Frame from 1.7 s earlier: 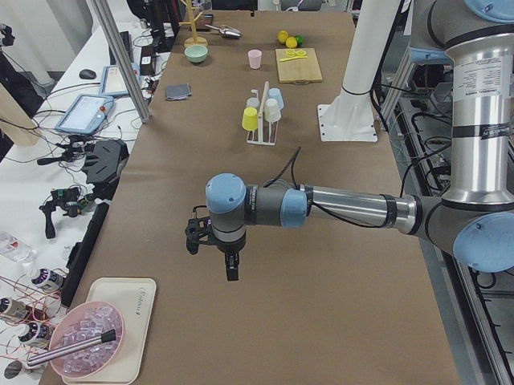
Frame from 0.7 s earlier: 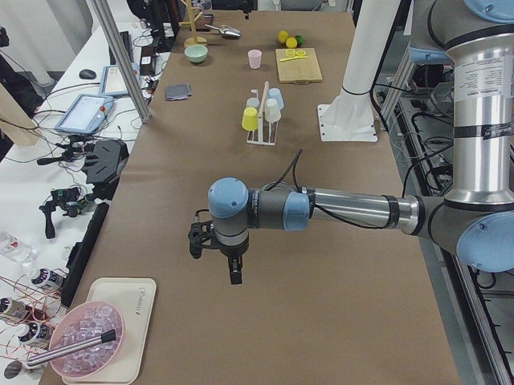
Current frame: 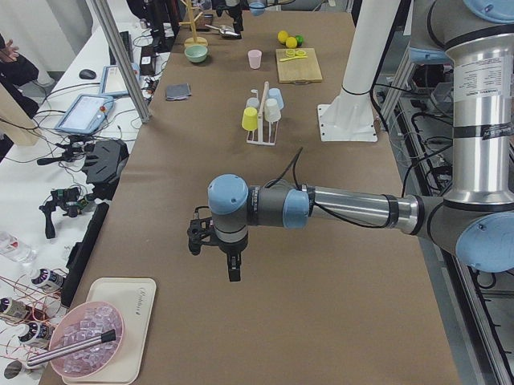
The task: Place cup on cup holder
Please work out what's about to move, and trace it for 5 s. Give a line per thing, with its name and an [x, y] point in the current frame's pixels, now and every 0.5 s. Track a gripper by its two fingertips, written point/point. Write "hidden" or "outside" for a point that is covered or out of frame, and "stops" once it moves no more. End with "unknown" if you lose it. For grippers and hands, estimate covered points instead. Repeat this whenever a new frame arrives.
robot's left gripper: [235, 276]/[235, 247] [234, 272]/[234, 243] [235, 275]/[235, 246] [233, 275]/[233, 247] [211, 269]/[212, 241] [190, 268]/[192, 241] [176, 268]/[177, 245] [178, 247]/[179, 227] [190, 229]/[188, 208] [212, 217]/[210, 198] [223, 209]/[222, 189]
robot's right gripper: [239, 38]/[241, 30] [237, 47]/[238, 39] [239, 52]/[239, 44] [241, 61]/[241, 52] [243, 65]/[244, 57] [244, 64]/[245, 56] [246, 63]/[247, 55] [247, 63]/[248, 56] [249, 65]/[250, 57] stops

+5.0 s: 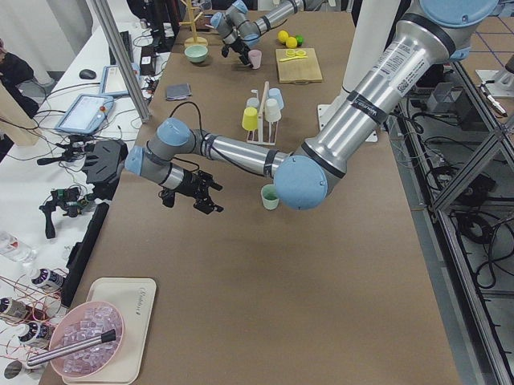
pink cup: [255, 59] [254, 59] [254, 59] [250, 58] [243, 56] [238, 53] [238, 48] [239, 46] [244, 48] stops
robot's left gripper: [222, 210]/[222, 190] [233, 202]/[233, 183] [240, 199]/[239, 180] [249, 202]/[250, 185] [256, 204]/[256, 187] [261, 208]/[262, 191] [264, 208]/[265, 191] [266, 207]/[267, 190] [272, 208]/[272, 191] [277, 207]/[277, 194] [278, 209]/[278, 196]
robot's right gripper: [252, 66]/[253, 58] [253, 66]/[254, 59] [254, 66]/[255, 61] [250, 64]/[250, 59] [240, 61]/[239, 58] [233, 57]/[231, 56] [233, 49]/[229, 53] [241, 44]/[234, 51] [249, 45]/[240, 53] [252, 41]/[243, 49] [253, 39]/[242, 44]

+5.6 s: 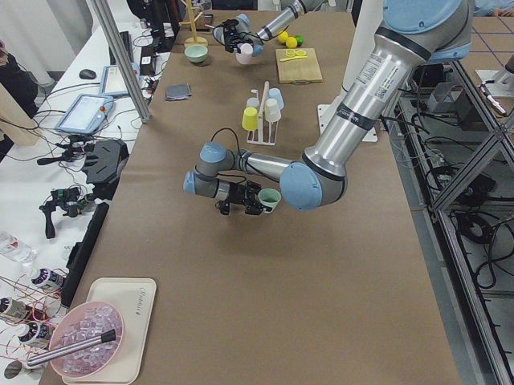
pink cup: [244, 54] [245, 59] [248, 63] [251, 68] [252, 72] [254, 75] [255, 79] [258, 82] [259, 85] [257, 90] [256, 92]
light green cup: [269, 201] [255, 189] [239, 177] [222, 166] [214, 152] hidden hidden hidden hidden [221, 92] [237, 96]
robot's left gripper: [272, 209]/[271, 196] [258, 199]/[256, 185] [240, 188]/[239, 173] [220, 176]/[221, 160] [208, 159]/[212, 144] [205, 145]/[212, 131] [201, 134]/[210, 120] [203, 112]/[210, 97] [214, 102]/[220, 86] [218, 102]/[224, 86] [236, 104]/[243, 89]
robot's right gripper: [251, 47]/[240, 50] [252, 52]/[240, 55] [253, 55]/[242, 59] [258, 59]/[247, 64] [258, 63]/[247, 67] [259, 69]/[248, 72] [263, 72]/[251, 75] [266, 75]/[255, 79] [266, 75]/[255, 79] [266, 73]/[251, 78] [261, 70]/[245, 74]

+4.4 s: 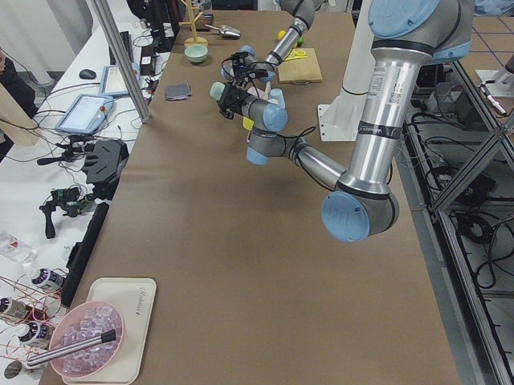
light green cup: [218, 91] [234, 95] [250, 99] [259, 99] [263, 96] [267, 94] [267, 96] [268, 97] [268, 99] stops
robot's left gripper: [217, 101]/[224, 85] [230, 103]/[237, 88] [250, 107]/[258, 93] [252, 107]/[261, 93] [255, 103]/[265, 91] [261, 101]/[271, 90] [265, 106]/[275, 94] [263, 105]/[272, 94] [260, 106]/[269, 94] stops
robot's right gripper: [266, 74]/[252, 78] [263, 71]/[247, 76] [256, 64]/[239, 70] [249, 55]/[233, 62] [243, 48]/[229, 61] [231, 44]/[223, 61] [231, 43]/[228, 58] [241, 44]/[242, 55] [253, 46]/[255, 53] [266, 46]/[267, 50] [270, 43]/[270, 42]

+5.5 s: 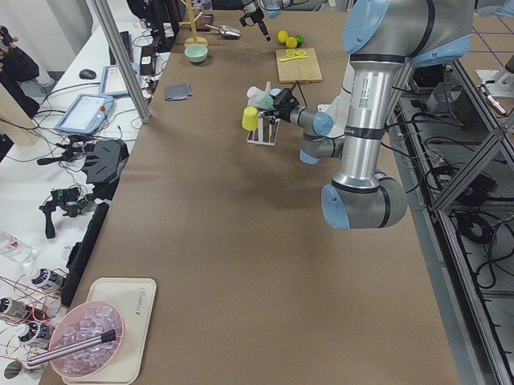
light green cup: [266, 102] [268, 110] [270, 118] stops
robot's left gripper: [259, 108]/[268, 97] [258, 112]/[269, 97] [251, 109]/[262, 94] [224, 117]/[235, 103] [188, 152]/[199, 138] [171, 183]/[182, 170] [164, 209]/[177, 197] [183, 243]/[194, 229] [210, 269]/[217, 248] [236, 288]/[237, 260] [260, 307]/[258, 277]
robot's right gripper: [268, 39]/[267, 35] [265, 34]/[264, 28] [260, 29]/[260, 22] [255, 19]/[257, 11] [253, 15]/[256, 8] [248, 14]/[252, 7] stops

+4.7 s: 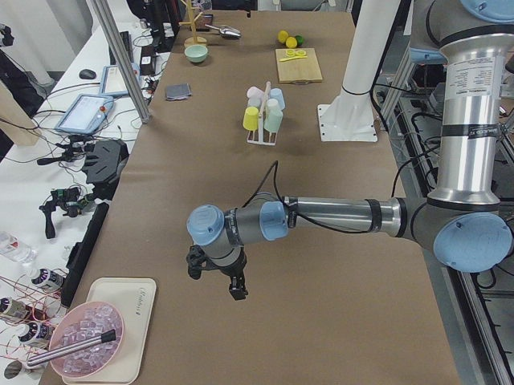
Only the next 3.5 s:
robot's left gripper: [244, 293]/[243, 264] [267, 317]/[265, 287] [267, 317]/[267, 287] [263, 306]/[264, 277] [279, 297]/[278, 268] [288, 309]/[286, 279] [287, 323]/[286, 292] [282, 321]/[282, 290]

